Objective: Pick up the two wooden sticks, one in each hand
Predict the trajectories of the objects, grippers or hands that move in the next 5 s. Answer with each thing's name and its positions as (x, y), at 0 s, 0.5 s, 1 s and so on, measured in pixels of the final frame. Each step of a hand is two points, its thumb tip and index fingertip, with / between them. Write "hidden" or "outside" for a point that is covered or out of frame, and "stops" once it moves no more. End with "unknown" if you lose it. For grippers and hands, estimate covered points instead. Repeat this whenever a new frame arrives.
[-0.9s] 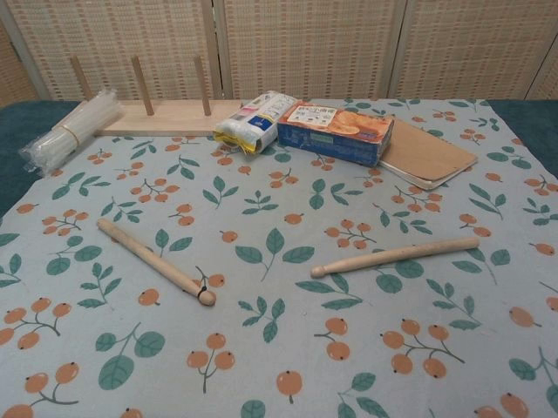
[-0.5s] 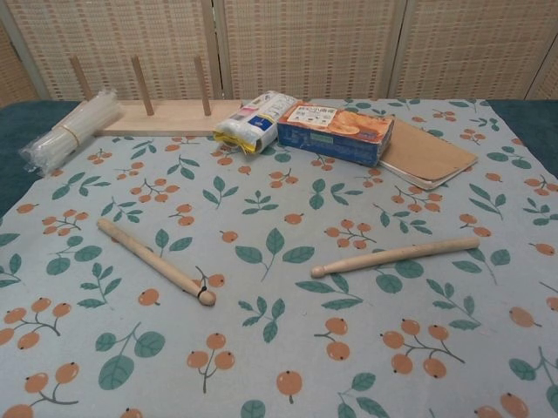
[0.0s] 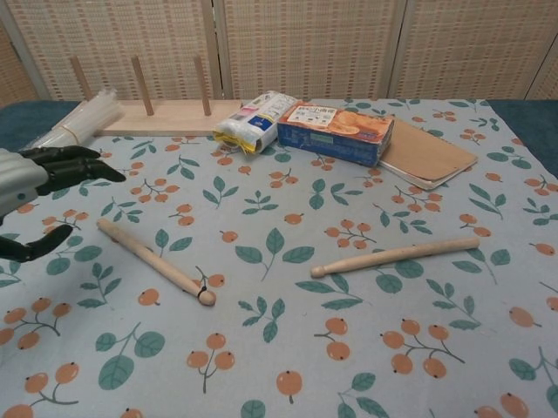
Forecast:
wooden drumstick with black band: (155, 262) (155, 262) (155, 262) (146, 269) (144, 272) (145, 255) (148, 250) (136, 229) (114, 205) (108, 203) (105, 204)
left robot hand: (71, 228)/(125, 179) (129, 266)/(176, 232) (125, 264)/(163, 244) (121, 261)/(152, 244) (116, 264)/(149, 249) (114, 266)/(145, 247) (113, 264)/(143, 243) (105, 246)/(133, 222) (87, 224)/(114, 198) (80, 221)/(107, 197) (77, 223)/(104, 198)
right robot hand: outside outside outside outside outside outside outside outside (451, 266)/(421, 229) (444, 266)/(426, 239) (439, 263)/(429, 247)

